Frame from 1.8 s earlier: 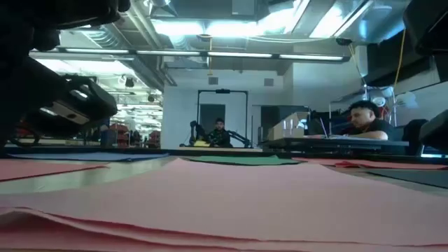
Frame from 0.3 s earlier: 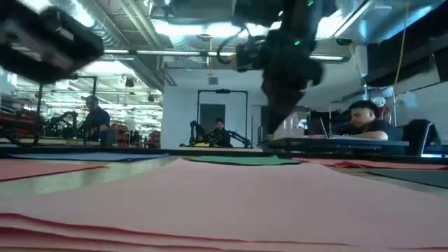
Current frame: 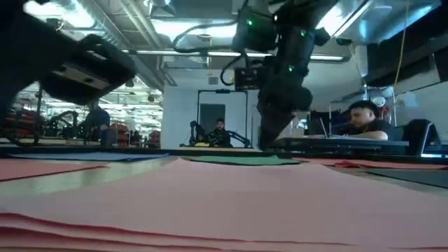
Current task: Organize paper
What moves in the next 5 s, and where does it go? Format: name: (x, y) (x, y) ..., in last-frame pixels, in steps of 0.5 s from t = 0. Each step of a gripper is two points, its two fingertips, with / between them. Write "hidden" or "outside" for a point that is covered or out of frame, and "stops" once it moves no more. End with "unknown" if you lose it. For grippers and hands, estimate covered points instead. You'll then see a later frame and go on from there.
left gripper: outside outside (1, 95)/(8, 93) (23, 89)/(31, 88) (46, 82)/(55, 82) (74, 92)/(84, 93) (93, 132)/(101, 133) (98, 148)/(113, 151) (96, 158)/(113, 162) (98, 164)/(111, 165) (109, 159)/(114, 159)
right gripper: (260, 150)/(265, 150) (264, 164)/(270, 165) (259, 166)/(266, 166) (262, 166)/(268, 167) (264, 167)/(270, 168) (274, 166)/(281, 166) (300, 157)/(305, 158) (303, 152)/(308, 152) (303, 152)/(308, 152) (302, 152)/(307, 152) (300, 149)/(304, 149)

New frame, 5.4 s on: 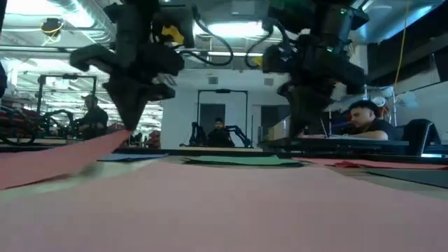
red paper sheet: (53, 162) (89, 158) (161, 147) (162, 147) (162, 146) (162, 146) (165, 144) (170, 139) stops
left gripper: (129, 130)/(133, 130) (156, 102)/(160, 101) (177, 86)/(182, 85) stops
right gripper: (289, 139)/(293, 139) (219, 93)/(223, 97) (202, 87)/(207, 91) (183, 92)/(189, 99) (188, 97)/(192, 103) (192, 103)/(195, 108) (196, 108)/(200, 114) (197, 108)/(202, 114) (189, 97)/(193, 101) (187, 89)/(190, 94) (186, 90)/(190, 94)

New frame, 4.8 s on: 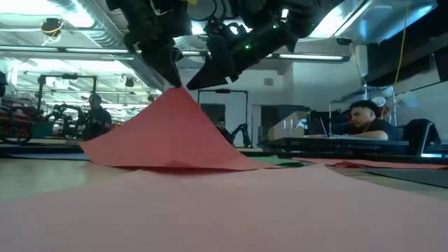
red paper sheet: (171, 139) (172, 139) (172, 139) (218, 136) (265, 133) (321, 135) (366, 137) (366, 142) (366, 142) (372, 143) (371, 144)
left gripper: (176, 87)/(181, 86) (177, 87)/(182, 86) (177, 87)/(182, 85) (176, 65)/(181, 64) (175, 44)/(181, 42) (178, 42)/(183, 40) stops
right gripper: (186, 85)/(190, 90) (185, 92)/(189, 96) (184, 97)/(187, 100) (215, 93)/(218, 96) (246, 89)/(249, 92) (294, 94)/(297, 97) (335, 101)/(338, 104) (346, 109)/(350, 112) (345, 109)/(349, 111) (354, 110)/(358, 113) (350, 111)/(354, 114)

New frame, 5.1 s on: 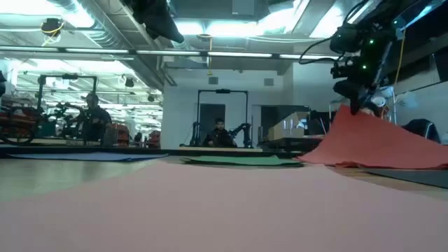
red paper sheet: (372, 144) (373, 157) (372, 160) (371, 162) (371, 162) (372, 162) (374, 162) (375, 162) (374, 162) stops
left gripper: (180, 43)/(184, 40) (180, 43)/(184, 40) (182, 54)/(186, 51) (184, 61)/(188, 59) (185, 65)/(189, 62) (185, 69)/(189, 66) (185, 69)/(189, 66) (185, 69)/(189, 66) (185, 68)/(189, 65) stops
right gripper: (350, 112)/(354, 115) (348, 113)/(353, 117) (327, 127)/(334, 130) (307, 141)/(315, 143) (293, 153)/(301, 155) (290, 158)/(296, 160) (295, 159)/(299, 160) (298, 155)/(303, 155) (314, 140)/(318, 141) (356, 155)/(362, 156) (375, 167)/(383, 168)

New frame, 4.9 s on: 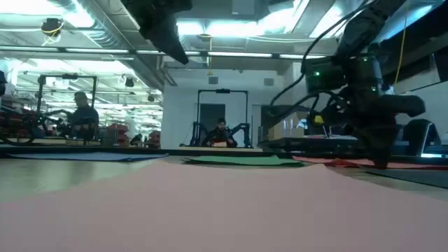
red paper sheet: (374, 162) (361, 158) (366, 161) (368, 162) (368, 162) (367, 162) (365, 162) stops
left gripper: (184, 64)/(188, 62) (183, 65)/(188, 62) (183, 66)/(187, 63) (182, 66)/(186, 63) (181, 66)/(186, 63) (181, 67)/(185, 64) (181, 67)/(185, 64) (181, 67)/(185, 64) (184, 63)/(189, 60) (188, 58)/(192, 55) (191, 53)/(196, 49)
right gripper: (377, 167)/(384, 168) (370, 167)/(376, 167) (375, 167)/(381, 167) (376, 165)/(382, 166) (372, 165)/(378, 165) (370, 168)/(376, 168) (368, 168)/(374, 168) (366, 167)/(372, 168) (363, 159)/(369, 160) (361, 150)/(367, 150) (357, 139)/(362, 139)

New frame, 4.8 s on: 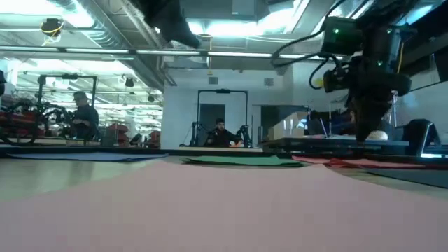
left gripper: (196, 48)/(200, 45) (177, 55)/(181, 50) (126, 39)/(129, 34) (89, 30)/(92, 26) (109, 50)/(112, 46) (112, 53)/(115, 48) stops
right gripper: (358, 142)/(363, 142) (350, 131)/(355, 131) (321, 102)/(325, 105) (328, 85)/(331, 90) (342, 74)/(344, 78) (341, 84)/(343, 88) (342, 80)/(344, 84) (345, 68)/(347, 72) stops

